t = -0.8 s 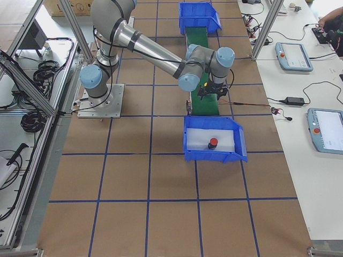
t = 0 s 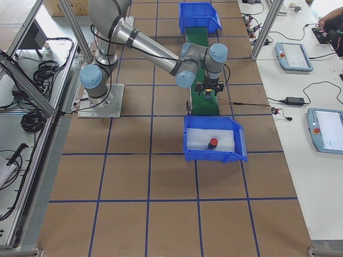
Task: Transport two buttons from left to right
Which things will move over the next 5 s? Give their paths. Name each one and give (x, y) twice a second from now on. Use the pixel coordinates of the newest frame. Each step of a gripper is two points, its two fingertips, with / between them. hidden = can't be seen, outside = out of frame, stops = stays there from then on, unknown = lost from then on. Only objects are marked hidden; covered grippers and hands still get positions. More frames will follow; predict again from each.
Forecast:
yellow push button: (207, 94) (209, 94) (211, 95) (215, 98) (212, 114) (209, 129) (206, 132) stops
robot gripper: (199, 95)/(215, 95) (203, 94)/(215, 95) (208, 93)/(215, 96) (211, 97)/(218, 99) (209, 113)/(216, 115) (205, 128)/(212, 130) (202, 131)/(209, 133) (200, 133)/(210, 133) (201, 130)/(216, 129) (201, 116)/(221, 116) (198, 82)/(216, 88)

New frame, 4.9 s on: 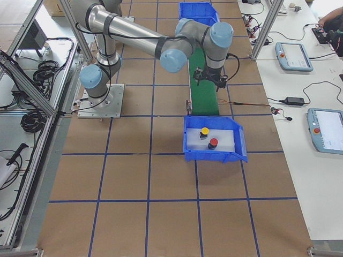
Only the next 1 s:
robot gripper: (198, 84)/(217, 90) (195, 64)/(209, 72) (193, 44)/(201, 53)

